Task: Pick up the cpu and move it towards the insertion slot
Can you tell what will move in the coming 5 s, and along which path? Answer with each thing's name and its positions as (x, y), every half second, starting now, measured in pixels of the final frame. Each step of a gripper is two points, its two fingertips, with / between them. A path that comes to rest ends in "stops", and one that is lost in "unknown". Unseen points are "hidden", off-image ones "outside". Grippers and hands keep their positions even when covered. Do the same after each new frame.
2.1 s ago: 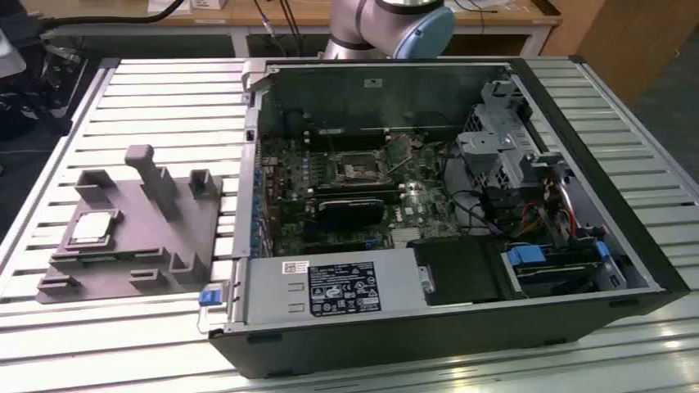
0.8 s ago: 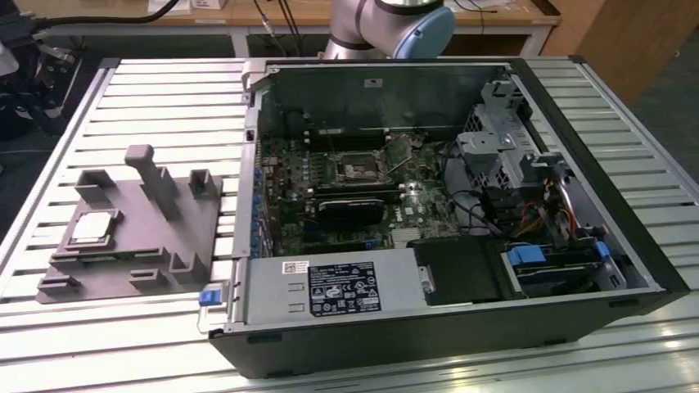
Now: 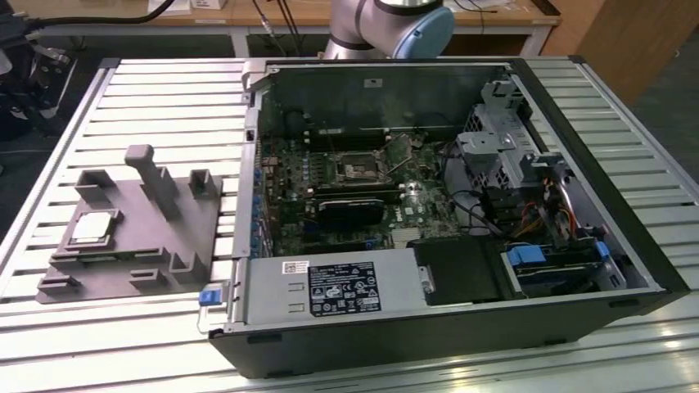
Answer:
gripper: (55, 132)/(54, 132) (53, 132)/(52, 132) (51, 132)/(50, 132) (49, 132)/(49, 132) (48, 132)/(47, 132) (47, 132)/(46, 132) (45, 133)/(45, 133) (44, 133)/(43, 133) stops

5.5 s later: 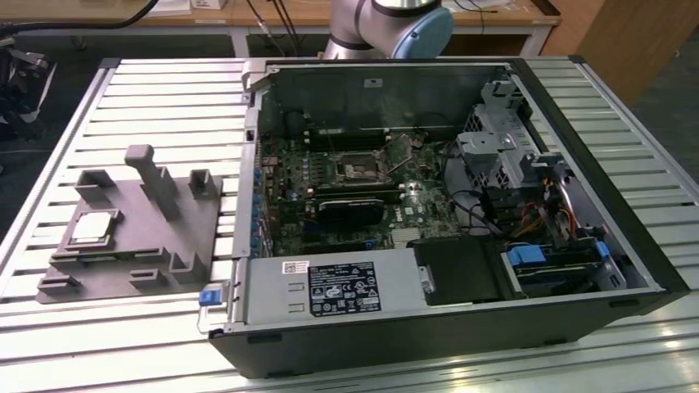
gripper: (37, 135)/(37, 135) (37, 137)/(36, 137) (41, 142)/(35, 143) (50, 150)/(24, 151) (60, 154)/(18, 156) (69, 158)/(14, 161) (73, 163)/(18, 166) (75, 167)/(21, 170) (77, 170)/(25, 173) (80, 172)/(27, 176) (81, 174)/(29, 177)

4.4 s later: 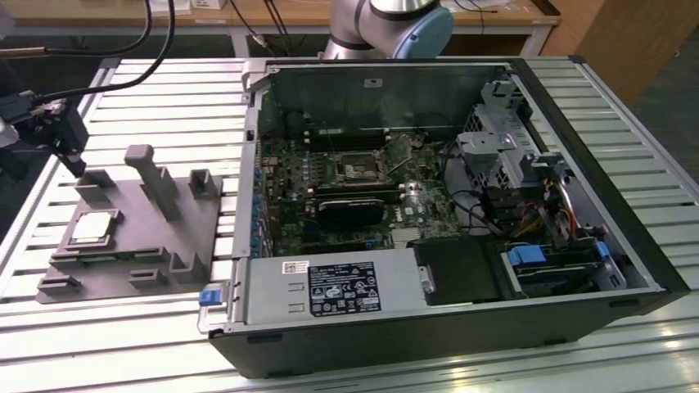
gripper: (79, 172)/(27, 175) (81, 174)/(29, 177) (82, 176)/(31, 179) (83, 177)/(32, 180) (84, 178)/(33, 181) (85, 179)/(34, 182) stops

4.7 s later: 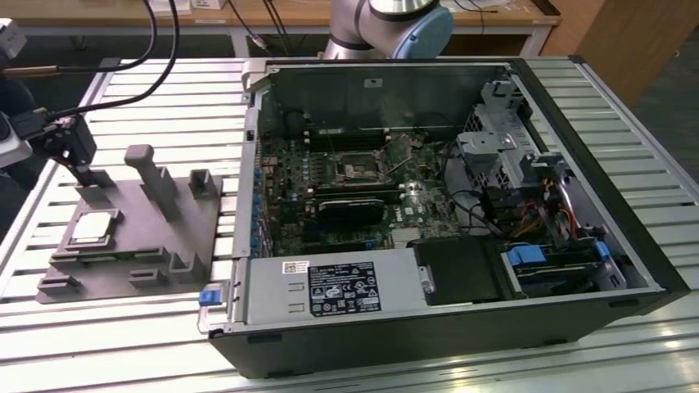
gripper: (87, 182)/(37, 185) (88, 182)/(37, 186) (89, 183)/(38, 186) (89, 184)/(39, 187) (91, 185)/(41, 188) (94, 187)/(44, 190) (96, 193)/(47, 196) (99, 199)/(50, 202) (102, 203)/(54, 206) (104, 205)/(57, 209) (106, 208)/(59, 211)

